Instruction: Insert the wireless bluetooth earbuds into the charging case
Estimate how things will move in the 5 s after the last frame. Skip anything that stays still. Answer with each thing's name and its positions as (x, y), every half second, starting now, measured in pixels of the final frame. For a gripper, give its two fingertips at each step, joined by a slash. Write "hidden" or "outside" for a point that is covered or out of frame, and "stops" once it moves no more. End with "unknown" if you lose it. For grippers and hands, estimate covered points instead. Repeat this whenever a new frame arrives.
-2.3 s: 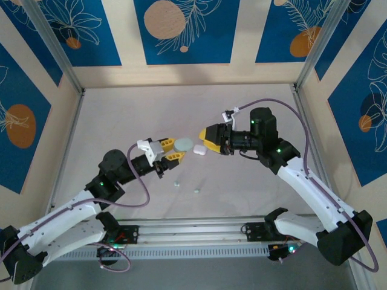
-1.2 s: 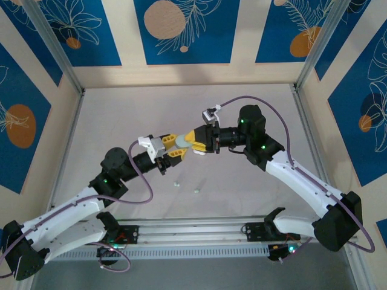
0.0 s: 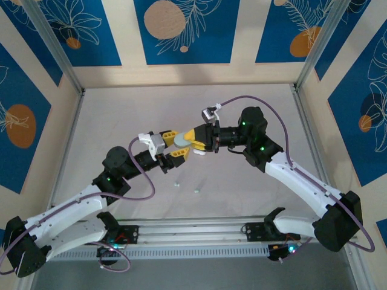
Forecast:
mint green charging case: (183, 140) (184, 140) (185, 140) (186, 142) (188, 143) (190, 143) (190, 142) (190, 142) (185, 138) (178, 135) (177, 129)
robot's left gripper: (183, 136)/(189, 148) (183, 136)/(189, 148) (184, 137)/(189, 147) (185, 140)/(189, 148) (189, 143)/(192, 150) (189, 143)/(192, 150) (189, 142)/(192, 149) (191, 145)/(193, 152) (187, 141)/(190, 148) (177, 138)/(181, 145) (178, 133)/(182, 139)
robot's right gripper: (185, 138)/(185, 141) (185, 138)/(185, 141) (186, 138)/(186, 141) (196, 137)/(200, 139) (197, 146)/(204, 140) (197, 150)/(203, 142) (196, 147)/(203, 141) (196, 135)/(203, 131) (201, 133)/(209, 129) (214, 148)/(221, 150) (206, 172)/(213, 175)

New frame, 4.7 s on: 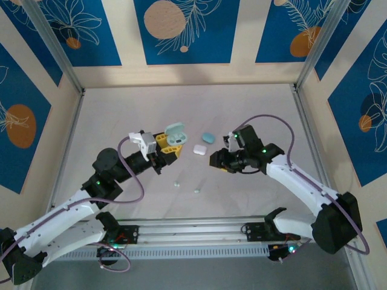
mint green charging case: (176, 135) (177, 126) (169, 125) (161, 128) (154, 133) (147, 134) (147, 135) (147, 135) (150, 136) (160, 140) (172, 146)
mint green earbud: (177, 184) (177, 184) (177, 184) (177, 184) (177, 184) (177, 185) (178, 185) (178, 185) (182, 174) (192, 155) (196, 152)
robot's left gripper: (177, 137)/(181, 144) (177, 129)/(182, 135) (170, 129)/(175, 134) (162, 132)/(168, 136) (154, 136)/(160, 140) (148, 137)/(154, 142) (149, 138)/(155, 143) (149, 139)/(155, 143) (150, 139)/(156, 144) (160, 143)/(166, 148) (171, 148)/(175, 154)
robot's right gripper: (210, 164)/(217, 166) (202, 176)/(209, 178) (194, 175)/(202, 177) (194, 174)/(202, 176) (177, 177)/(183, 177) (173, 185)/(179, 183) (175, 185)/(180, 184) (176, 185)/(179, 184) (180, 178)/(183, 178) (189, 151)/(191, 153) (195, 146)/(196, 149)

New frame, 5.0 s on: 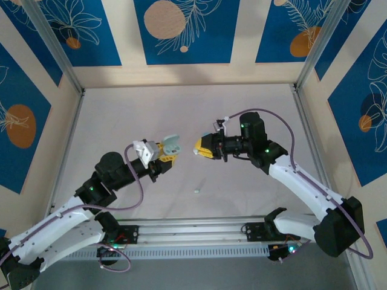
mint green earbud: (196, 152) (198, 150) (194, 148) (186, 148) (178, 148) (173, 149) (173, 149) (173, 148) (172, 147) stops
robot's right gripper: (195, 146)/(196, 149) (197, 145)/(198, 149) (193, 142)/(194, 145) (182, 145)/(183, 146) (175, 144)/(177, 145) (172, 145)/(174, 145) (171, 145)/(174, 146) (173, 144)/(179, 144) (180, 144)/(184, 143) (173, 148)/(176, 148) (175, 148)/(180, 147)

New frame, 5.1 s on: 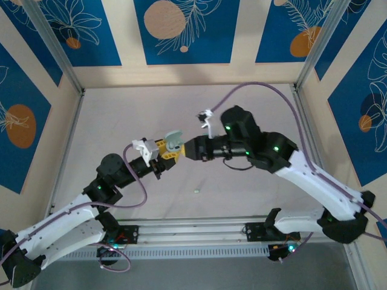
mint green charging case: (174, 141) (163, 144) (161, 146) (162, 146) (164, 146) (164, 146) (164, 146) (164, 145) (165, 145) stops
mint green earbud: (171, 146) (160, 148) (158, 150) (159, 150) (161, 150) (161, 150) (161, 150) (161, 150) (162, 149) stops
robot's left gripper: (175, 144)/(179, 150) (163, 146)/(167, 153) (162, 148)/(167, 154) (162, 148)/(167, 154) (164, 148)/(169, 154) stops
robot's right gripper: (182, 149)/(187, 148) (211, 171)/(218, 172) (189, 178)/(197, 177) (188, 185)/(196, 184) (191, 192)/(199, 190) (193, 190)/(201, 187) (194, 194)/(201, 191) (195, 194)/(201, 191) (195, 193)/(200, 191) (195, 192)/(200, 191) (193, 183)/(197, 182)

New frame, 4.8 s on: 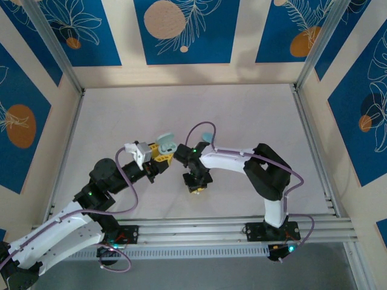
mint green charging case: (167, 144) (171, 146) (180, 151) stops
mint green earbud: (164, 149) (167, 150) (175, 154) stops
mint green earbud: (198, 192) hidden (187, 155) stops
robot's left gripper: (167, 147)/(171, 153) (171, 149)/(175, 155) (180, 153)/(183, 160) stops
robot's right gripper: (194, 190)/(198, 189) (195, 157)/(198, 157) (186, 151)/(188, 150) (186, 150)/(188, 150) (185, 150)/(188, 150) (186, 150)/(190, 149) (188, 149)/(194, 148) (188, 151)/(191, 150) stops

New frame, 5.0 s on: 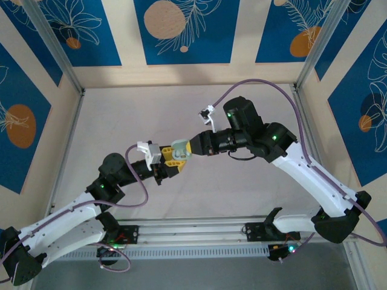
mint green charging case: (181, 150) (182, 150) (182, 150) (182, 149) (182, 149) (182, 150) (183, 151) (184, 151) (184, 151) (184, 151) (196, 154)
robot's left gripper: (182, 152)/(185, 160) (183, 152)/(186, 159) (183, 152)/(185, 159) (183, 152)/(185, 159) (183, 152)/(185, 159) (183, 152)/(185, 159) (183, 151)/(186, 159) (185, 151)/(188, 158) (185, 149)/(187, 157) (186, 150)/(189, 158) (177, 145)/(186, 164)
robot's right gripper: (187, 148)/(190, 148) (187, 147)/(192, 147) (189, 147)/(195, 146) (190, 148)/(193, 147) (187, 149)/(190, 149) (194, 140)/(201, 140) (182, 140)/(191, 140) (180, 154)/(187, 157) (184, 151)/(187, 154) (184, 151)/(185, 153) (198, 149)/(201, 152)

